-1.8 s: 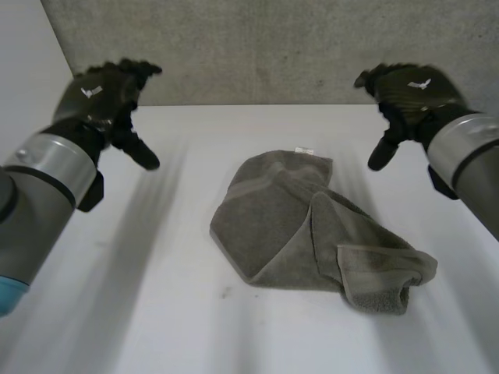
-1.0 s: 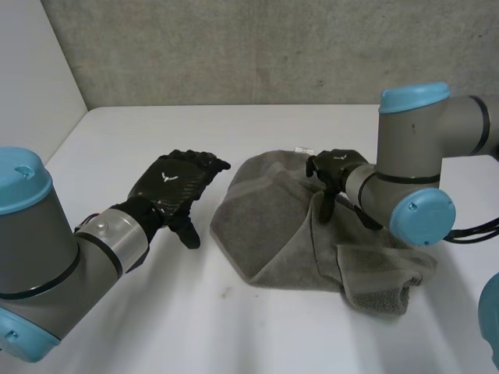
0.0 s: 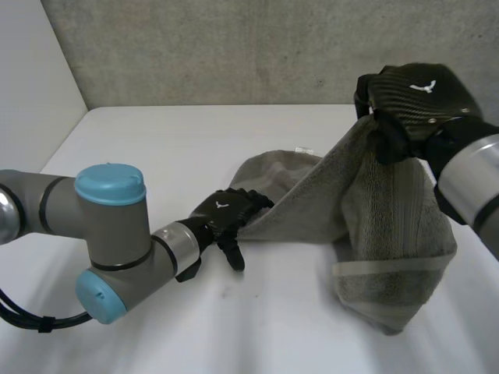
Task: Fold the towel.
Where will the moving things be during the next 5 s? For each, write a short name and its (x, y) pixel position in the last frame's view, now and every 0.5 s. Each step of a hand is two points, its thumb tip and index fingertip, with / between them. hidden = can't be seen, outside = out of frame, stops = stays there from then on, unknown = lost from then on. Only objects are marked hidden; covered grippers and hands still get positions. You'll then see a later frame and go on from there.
grey towel: (349, 215) (299, 234) (262, 235) (246, 208) (234, 188) (249, 189) (254, 213) (250, 231) (250, 152) (246, 104) (239, 177)
left hand: (239, 266)/(271, 204) (182, 220)/(205, 173) (153, 198)/(170, 163) (164, 214)/(181, 185) (173, 229)/(189, 204) (150, 223)/(163, 197) (97, 236)/(115, 206) (93, 231)/(111, 205) (114, 212)/(126, 195) outside (106, 191)/(117, 162)
right hand: (379, 153)/(363, 118) (386, 199)/(367, 169) (382, 225)/(363, 196) (363, 219)/(345, 190) (353, 216)/(338, 186) (394, 221)/(382, 192) (424, 238)/(406, 208) (410, 227)/(386, 198) (387, 204)/(365, 180) outside (367, 208)/(350, 179)

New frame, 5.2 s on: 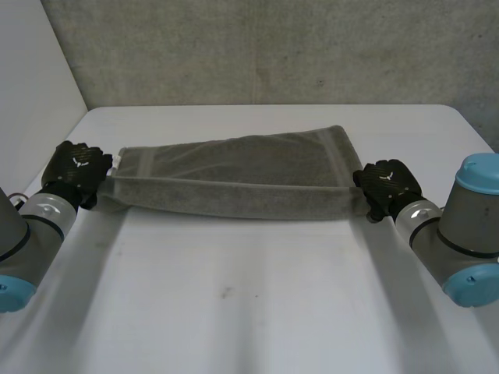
grey towel: (238, 176) (242, 178) (243, 180) (253, 204) (263, 229) (262, 220) (260, 207) (258, 206) (256, 208) (300, 213) (296, 214)
left hand: (98, 191)/(110, 162) (98, 192)/(110, 162) (97, 195)/(111, 164) (100, 223)/(118, 194) (102, 251)/(124, 223) (120, 207)/(135, 184) (136, 177)/(147, 159) (134, 193)/(150, 155) (128, 217)/(151, 156) (126, 224)/(151, 157) (122, 224)/(149, 154)
right hand: (372, 212)/(356, 181) (388, 214)/(372, 187) (393, 221)/(378, 181) (427, 234)/(406, 197) (461, 248)/(433, 213) (407, 194)/(387, 169) (380, 162)/(366, 137) (390, 186)/(375, 157) (407, 222)/(389, 189) (465, 213)/(452, 189) (292, 190)/(273, 163)

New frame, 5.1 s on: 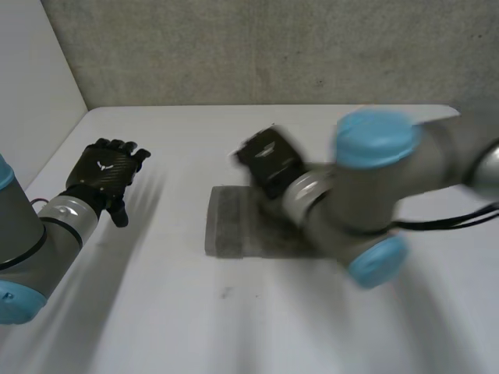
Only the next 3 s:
grey towel: (295, 214) (274, 218) (274, 218) (264, 218) (246, 217) (231, 217) (231, 218)
left hand: (122, 224)/(148, 153) (123, 225)/(150, 155) (131, 229)/(158, 158) (132, 219)/(157, 146) (131, 200)/(152, 124) (140, 193)/(156, 116) (187, 229)/(201, 165)
right hand: (257, 185)/(237, 158) (324, 212)/(295, 165) (364, 245)/(341, 203) (318, 241)/(295, 206) (244, 243)/(220, 212) (195, 244)/(171, 212) (245, 239)/(225, 190)

